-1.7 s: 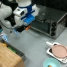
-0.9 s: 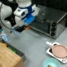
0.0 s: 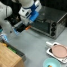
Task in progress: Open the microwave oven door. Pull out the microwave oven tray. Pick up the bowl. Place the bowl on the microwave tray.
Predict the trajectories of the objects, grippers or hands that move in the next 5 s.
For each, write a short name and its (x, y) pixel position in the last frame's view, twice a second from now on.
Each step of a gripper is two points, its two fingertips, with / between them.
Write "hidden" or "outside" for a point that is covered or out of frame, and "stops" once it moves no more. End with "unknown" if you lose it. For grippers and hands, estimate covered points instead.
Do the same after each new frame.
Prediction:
gripper: (31, 22)/(37, 16) (34, 20)/(39, 13) (35, 19)/(40, 12) (36, 18)/(41, 12) (38, 16)/(43, 10) (38, 16)/(43, 10) (38, 16)/(43, 10) (39, 16)/(43, 9) (39, 16)/(44, 9) (39, 16)/(44, 9) (39, 17)/(44, 11)

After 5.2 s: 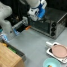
glass oven door: (39, 25) (38, 25) (37, 26) (36, 28) (34, 31) (34, 32) (33, 34) (33, 35) stops
gripper: (39, 18)/(44, 12) (39, 19)/(43, 12) (36, 24)/(40, 17) (35, 27)/(38, 19) (34, 34)/(36, 26) (33, 36)/(35, 27) (31, 37)/(32, 29) (30, 38)/(31, 30) (32, 35)/(32, 27) (37, 34)/(35, 26) (38, 32)/(36, 24)

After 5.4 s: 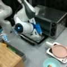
gripper: (38, 31)/(36, 24) (39, 31)/(36, 24) (39, 31)/(37, 24) (39, 31)/(37, 23) (40, 31)/(38, 23) (41, 30)/(39, 23) (41, 30)/(39, 22) (41, 29)/(39, 22) (41, 28)/(39, 21) (41, 28)/(39, 21) (42, 29)/(40, 22)

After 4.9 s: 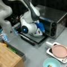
gripper: (42, 29)/(40, 22) (41, 28)/(40, 23) (41, 26)/(40, 25) (40, 26)/(40, 25) (38, 26)/(38, 25) (37, 26)/(37, 25) (38, 28)/(37, 24) (39, 29)/(37, 21) (40, 29)/(39, 21) (40, 31)/(38, 24) (41, 31)/(39, 24)

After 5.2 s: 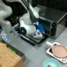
metal oven tray: (43, 24) (43, 24) (43, 24) (43, 24) (42, 25) (40, 26) (39, 27) (38, 28) stops
gripper: (42, 30)/(39, 23) (42, 29)/(39, 23) (41, 29)/(39, 23) (41, 27)/(40, 25) (40, 27)/(40, 25) (37, 29)/(36, 27) (35, 30)/(34, 29) (34, 31)/(34, 28) (35, 33)/(33, 26) (35, 34)/(33, 26) (34, 34)/(35, 26)

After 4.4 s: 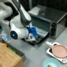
gripper: (35, 33)/(33, 26) (35, 34)/(35, 26) (33, 31)/(36, 24) (32, 28)/(36, 22) (33, 27)/(38, 20) (38, 29)/(44, 22) (40, 36)/(46, 29) (41, 45)/(48, 37) (44, 53)/(52, 44) (44, 60)/(51, 50) (44, 66)/(52, 56)

